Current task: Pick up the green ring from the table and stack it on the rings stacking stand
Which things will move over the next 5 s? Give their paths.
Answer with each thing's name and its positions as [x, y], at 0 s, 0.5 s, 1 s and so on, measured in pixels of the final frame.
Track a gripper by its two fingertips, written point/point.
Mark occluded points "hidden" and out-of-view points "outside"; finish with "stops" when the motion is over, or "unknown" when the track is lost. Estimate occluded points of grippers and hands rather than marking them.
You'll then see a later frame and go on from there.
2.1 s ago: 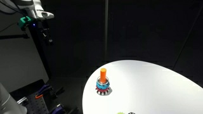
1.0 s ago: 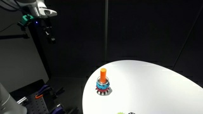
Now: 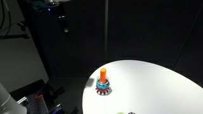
gripper: [67, 36]/[65, 34] [74, 40]/[72, 36] [79, 51]/[78, 44] [79, 52]/[78, 45] [81, 53]/[81, 46] [91, 61]/[92, 51] [105, 77]/[106, 65] [112, 91]/[112, 77] [118, 97]/[116, 83] [119, 98]/[116, 83] [120, 109]/[118, 94]

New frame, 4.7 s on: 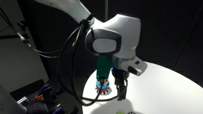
green ring: [121, 113] hidden hidden [121, 113] [121, 113] [121, 113] [122, 113] [123, 112] [124, 108] [121, 94] [117, 79]
gripper: [119, 100]/[116, 85] [121, 113]/[119, 98] outside/[120, 105] outside/[120, 107] outside/[119, 107] outside/[118, 106] outside/[119, 107] [122, 113]/[121, 111] [123, 105]/[122, 103] [121, 92]/[120, 89] [116, 77]/[116, 75]

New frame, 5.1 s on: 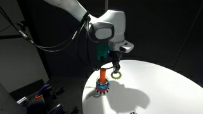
green ring: [116, 75] [112, 66] [109, 65] [106, 66] [104, 68] [104, 68] [104, 69] [104, 70] [104, 70] stops
gripper: [115, 73]/[115, 71] [111, 64]/[111, 62] [108, 63]/[107, 62] [105, 64]/[105, 63] [104, 66]/[103, 64] [103, 66]/[103, 65] [103, 67]/[103, 65] [104, 69]/[104, 67] [104, 69]/[104, 68] [102, 69]/[102, 67] [102, 69]/[102, 67]

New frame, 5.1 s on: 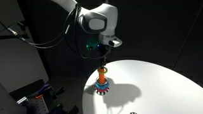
gripper: [102, 69]/[102, 67] [101, 69]/[101, 68] [100, 69]/[100, 68] [100, 71]/[100, 67] [100, 74]/[99, 66] [99, 75]/[98, 67] [99, 75]/[98, 67] [100, 74]/[98, 66] [102, 72]/[100, 64] [104, 71]/[102, 62] [106, 70]/[104, 61]

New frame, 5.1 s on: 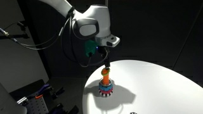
gripper: [107, 70]/[104, 61] [108, 71]/[105, 62] [108, 71]/[106, 63] [109, 71]/[106, 63] [109, 70]/[106, 62] [108, 70]/[105, 62] [105, 69]/[103, 61] [104, 70]/[101, 61] stops

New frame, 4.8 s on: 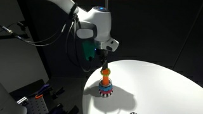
gripper: [103, 69]/[100, 60] [103, 71]/[100, 61] [103, 71]/[100, 61] [104, 69]/[100, 59] [104, 69]/[100, 59] [104, 69]/[100, 59] [103, 69]/[99, 59] [104, 71]/[101, 61] [105, 70]/[102, 60] [109, 68]/[105, 59] [111, 70]/[107, 60]

